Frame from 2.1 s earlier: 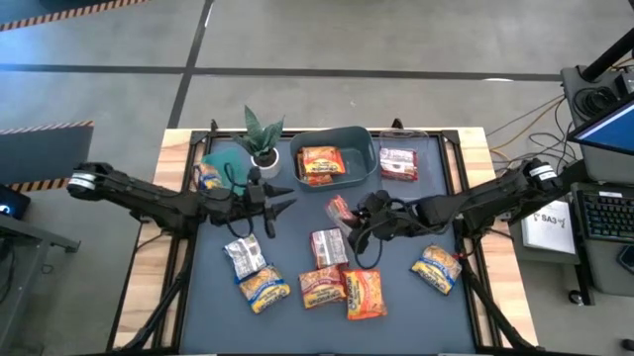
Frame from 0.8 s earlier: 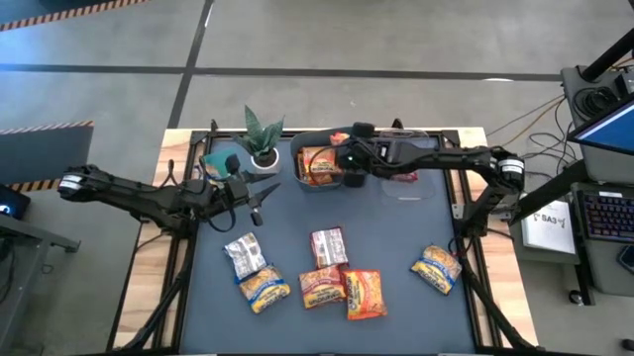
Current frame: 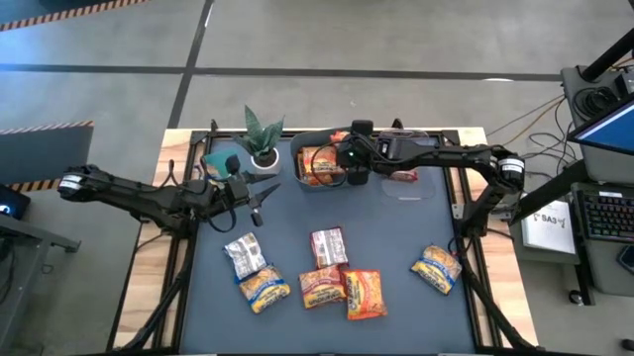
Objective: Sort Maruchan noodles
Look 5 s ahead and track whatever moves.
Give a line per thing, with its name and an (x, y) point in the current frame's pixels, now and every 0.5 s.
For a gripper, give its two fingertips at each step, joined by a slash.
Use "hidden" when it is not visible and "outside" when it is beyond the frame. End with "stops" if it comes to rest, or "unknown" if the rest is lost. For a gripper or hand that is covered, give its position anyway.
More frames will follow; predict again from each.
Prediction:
orange noodle packet: (343, 145) (344, 156) (347, 162) stops
robot's left gripper: (277, 175)/(280, 183) (277, 175)/(280, 183) (277, 175)/(280, 183) (277, 176)/(280, 183) (280, 186)/(283, 193) (301, 226)/(302, 233) (304, 246)/(305, 252) (307, 253)/(307, 259) (308, 250)/(309, 256) (313, 246)/(314, 253) (317, 240)/(318, 246)
robot's right gripper: (347, 150)/(348, 143) (346, 152)/(347, 144) (344, 151)/(347, 142) (335, 124)/(338, 120) (338, 185)/(338, 185) (353, 234)/(353, 234) (355, 249)/(355, 248) (348, 251)/(356, 244) (338, 251)/(349, 241) (334, 248)/(345, 239) (332, 250)/(342, 240)

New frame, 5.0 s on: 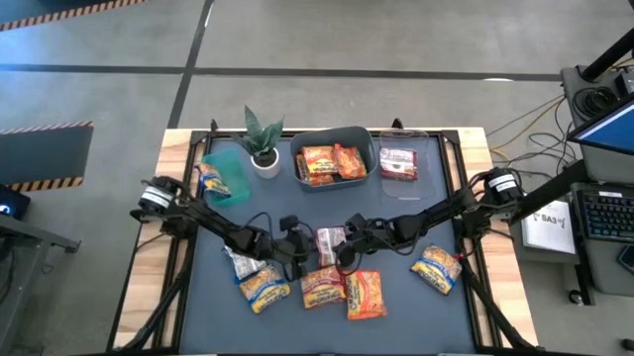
red noodle packet with white back: (332, 246) (330, 241) (328, 236) (325, 225) (324, 220) (324, 220) (324, 220) (326, 219) stops
robot's left gripper: (317, 240)/(318, 246) (323, 232)/(324, 239) (327, 230)/(329, 237) (329, 230)/(330, 237) (322, 231)/(323, 238) (300, 220)/(302, 230) (301, 223)/(303, 231) (304, 228)/(305, 229) (317, 229)/(317, 229) (322, 225)/(322, 225) (323, 224)/(323, 224)
robot's right gripper: (332, 250)/(342, 240) (330, 247)/(340, 237) (326, 243)/(336, 231) (336, 247)/(345, 234) (338, 250)/(346, 236) (329, 241)/(334, 226) (328, 240)/(334, 225) (328, 238)/(334, 223) (328, 242)/(332, 227) (331, 236)/(336, 217) (332, 231)/(333, 215)

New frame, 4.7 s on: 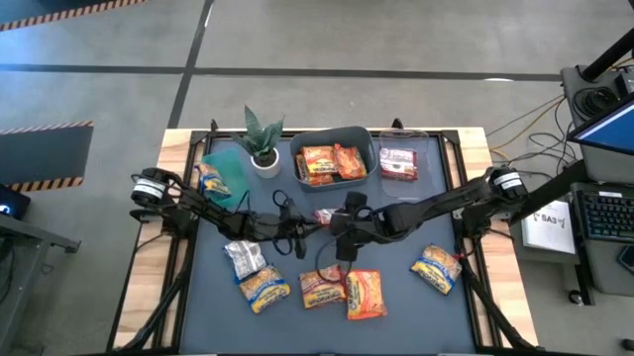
red noodle packet with white back: (330, 219) (329, 219) (329, 219) (350, 195) (370, 172) (387, 156) (397, 153) (398, 158) stops
robot's left gripper: (322, 225)/(322, 225) (324, 223)/(324, 223) (324, 222)/(324, 224) (320, 214)/(323, 225) (306, 200)/(309, 213) stops
robot's right gripper: (331, 232)/(335, 213) (332, 228)/(333, 214) (332, 224)/(333, 217) (335, 227)/(337, 219) (352, 196)/(356, 191) (402, 155)/(408, 153) (400, 153)/(406, 153) (397, 152)/(404, 153) (401, 148)/(412, 149) (412, 143)/(423, 143) (407, 156)/(408, 155)

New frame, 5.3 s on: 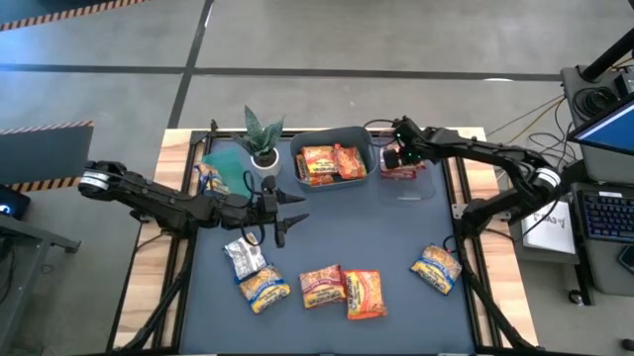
robot's left gripper: (306, 200)/(309, 214) (306, 200)/(309, 213) (306, 200)/(309, 213) (288, 208)/(294, 220) (250, 248)/(252, 261) (237, 240)/(239, 252) (243, 235)/(248, 245) (243, 231)/(249, 241) (245, 237)/(247, 240) (253, 239)/(253, 239) (239, 261)/(239, 261)
robot's right gripper: (403, 156)/(403, 156) (392, 156)/(392, 156) (390, 150)/(390, 150) (374, 172)/(374, 172) (371, 184)/(371, 184) (367, 181)/(367, 181) (365, 170)/(365, 170) (366, 165)/(366, 165) (366, 166)/(366, 166) (366, 166)/(366, 166) (345, 186)/(345, 186)

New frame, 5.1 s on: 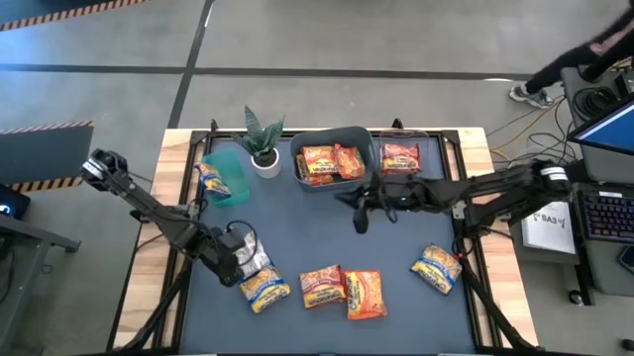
blue noodle packet with white back: (251, 256) (261, 249) (269, 244) (270, 244) (270, 244) (272, 244) (273, 244) (274, 244) (277, 244) stops
robot's left gripper: (237, 263)/(237, 263) (233, 258)/(233, 258) (257, 242)/(257, 242) (252, 251)/(252, 251) (254, 242)/(263, 246) (256, 241)/(267, 246) (259, 240)/(269, 245) (260, 239)/(270, 244) (266, 237)/(274, 242) (269, 239)/(270, 239) (273, 240)/(273, 240)
robot's right gripper: (336, 194)/(336, 194) (309, 205)/(310, 205) (308, 207)/(308, 207) (303, 226)/(303, 226) (300, 237)/(304, 229) (293, 239)/(295, 236) (282, 242)/(282, 242) (287, 241)/(287, 241) (288, 242)/(288, 242) stops

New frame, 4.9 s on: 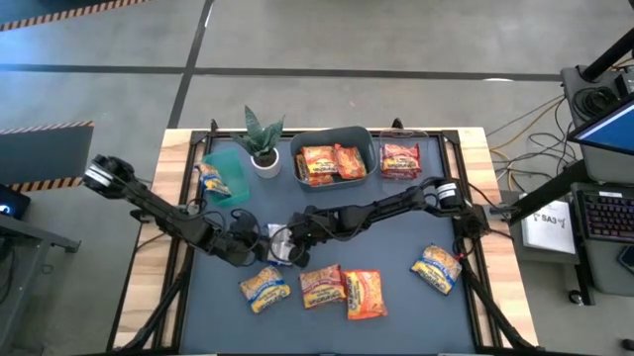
blue noodle packet with white back: (281, 244) (276, 236) (257, 216) (234, 187) hidden hidden hidden hidden (224, 182) stops
robot's left gripper: (272, 239)/(272, 239) (268, 233)/(268, 233) (254, 219)/(254, 219) (228, 181)/(228, 181) (218, 167)/(218, 167) (209, 165)/(209, 165) (212, 164)/(212, 164) (215, 165)/(215, 165) (215, 166)/(215, 166) (213, 166)/(217, 166) (220, 165)/(225, 167)
robot's right gripper: (289, 240)/(290, 238) (294, 239)/(297, 230) (316, 221)/(321, 211) (320, 209)/(324, 200) (321, 201)/(326, 192) (324, 187)/(329, 177) stops

